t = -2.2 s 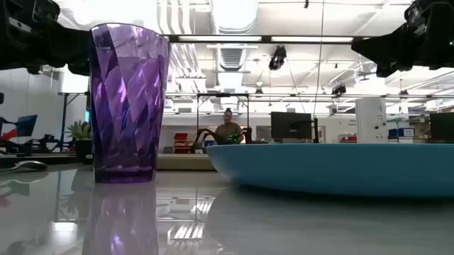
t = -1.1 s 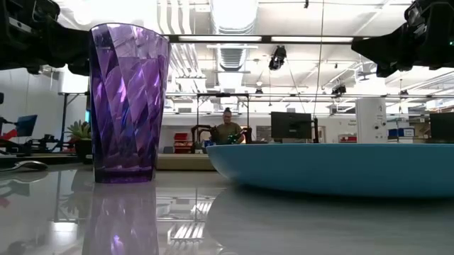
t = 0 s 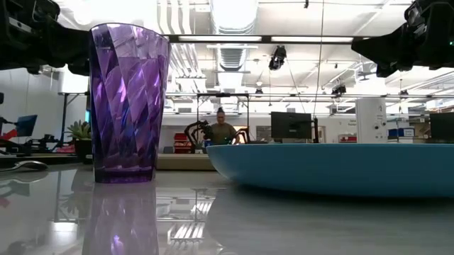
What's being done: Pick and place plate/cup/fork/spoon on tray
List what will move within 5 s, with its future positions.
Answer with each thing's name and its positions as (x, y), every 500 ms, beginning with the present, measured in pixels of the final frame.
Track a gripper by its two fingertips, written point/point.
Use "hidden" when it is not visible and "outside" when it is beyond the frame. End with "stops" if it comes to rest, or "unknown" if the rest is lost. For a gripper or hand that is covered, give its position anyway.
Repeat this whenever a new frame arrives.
robot's left gripper: (109, 47)/(108, 46) (109, 47)/(108, 46) (109, 47)/(108, 46) (107, 14)/(106, 13) outside outside outside (183, 4)/(183, 3) (140, 29)/(140, 28) (134, 39)/(131, 30) (145, 62)/(141, 53)
robot's right gripper: (340, 60)/(340, 60) (340, 60)/(340, 60) (340, 59)/(340, 59) (340, 53)/(340, 53) (348, 13)/(348, 13) (353, 2)/(353, 2) (351, 5)/(351, 5) (349, 9)/(349, 9) (348, 10)/(348, 11) stops

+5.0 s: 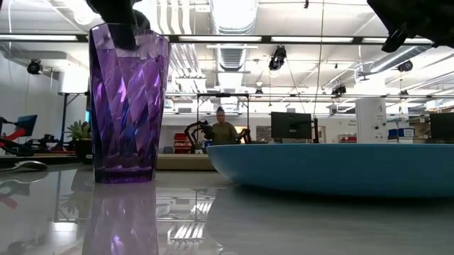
purple faceted cup: (128, 101) (144, 83) (159, 65) (167, 74) (171, 99) (171, 116) (168, 125) (166, 131) stops
robot's left gripper: (145, 62)/(141, 53) (142, 64)/(140, 62) (156, 42)/(156, 42) (172, 40)/(172, 40) (162, 76)/(162, 76) (153, 102)/(153, 102) (155, 106)/(155, 106) (154, 106)/(156, 106) (153, 104)/(157, 103) (154, 90)/(158, 89) (171, 44)/(173, 40)

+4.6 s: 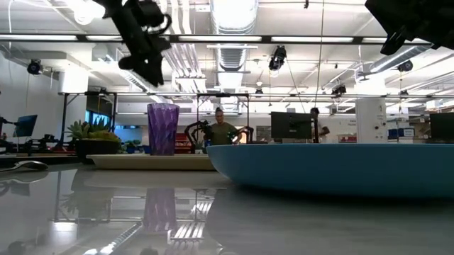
robot's left gripper: (155, 83)/(159, 82) (173, 33)/(175, 28) (167, 3)/outside (164, 11)/(162, 3) (165, 11)/(163, 3) (165, 12)/(163, 4) (162, 4)/outside outside stops
robot's right gripper: (346, 16)/(346, 16) (346, 16)/(346, 16) (336, 30)/(336, 30) (322, 22)/(322, 22) (334, 28)/(334, 28) outside outside outside outside outside outside

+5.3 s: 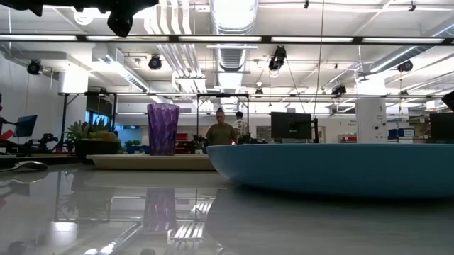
metal fork: hidden hidden (445, 95) (326, 70) hidden hidden hidden hidden hidden hidden hidden
robot's left gripper: outside outside (158, 0)/outside outside outside outside outside outside (140, 5)/outside (151, 21)/(148, 14) (172, 25)/(169, 15)
robot's right gripper: outside outside outside (315, 70)/(315, 71) (274, 112)/(274, 112) (277, 144)/(277, 144) (281, 152)/(282, 152) (275, 140)/(283, 141) (281, 113)/(284, 115) (301, 92)/(304, 97) (346, 110)/(346, 118)

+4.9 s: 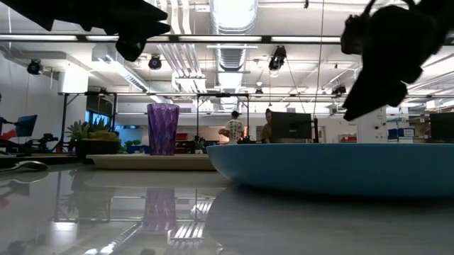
blue plate: (348, 169) (348, 169) (348, 169) (347, 169) (346, 169) (310, 163) (266, 100) (232, 110) (219, 132) (219, 136) (209, 149)
robot's left gripper: (169, 27)/(166, 18) (177, 24)/(172, 13) (209, 80)/(208, 70) (234, 118)/(237, 112) (232, 149)/(239, 145) (234, 152)/(234, 152) (227, 87)/(227, 87) (176, 80)/(176, 80) (177, 105)/(177, 105) (175, 111)/(175, 111) (173, 113)/(178, 113)
robot's right gripper: (339, 104)/(340, 113) (361, 124)/(360, 130) (359, 126)/(357, 129) (354, 118)/(351, 120) (349, 114)/(347, 115) (343, 108)/(342, 109) (342, 107)/(342, 108) (338, 102)/(338, 104) (336, 100)/(337, 101) stops

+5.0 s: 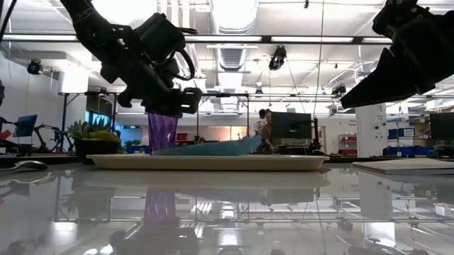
metal spoon: (20, 167) (20, 167) (20, 167) (20, 167) (20, 167) (20, 167) (20, 167) (20, 167) (23, 167) (27, 161) (89, 42)
robot's left gripper: (173, 113)/(178, 113) (191, 98)/(195, 98) (175, 36)/(177, 35) (160, 46)/(162, 45) (96, 125)/(97, 125) (61, 106)/(61, 106) outside/(2, 149) (4, 157)/(23, 160) (11, 166)/(22, 169) (16, 163)/(16, 163) (126, 40)/(126, 40)
robot's right gripper: (335, 98)/(337, 101) (319, 82)/(320, 87) (275, 85)/(275, 85) (256, 76)/(256, 76) (251, 74)/(251, 74) (243, 66)/(243, 66) (248, 63)/(248, 63) (249, 64)/(249, 64) (249, 64)/(249, 64) (253, 69)/(253, 69) (256, 72)/(256, 72)

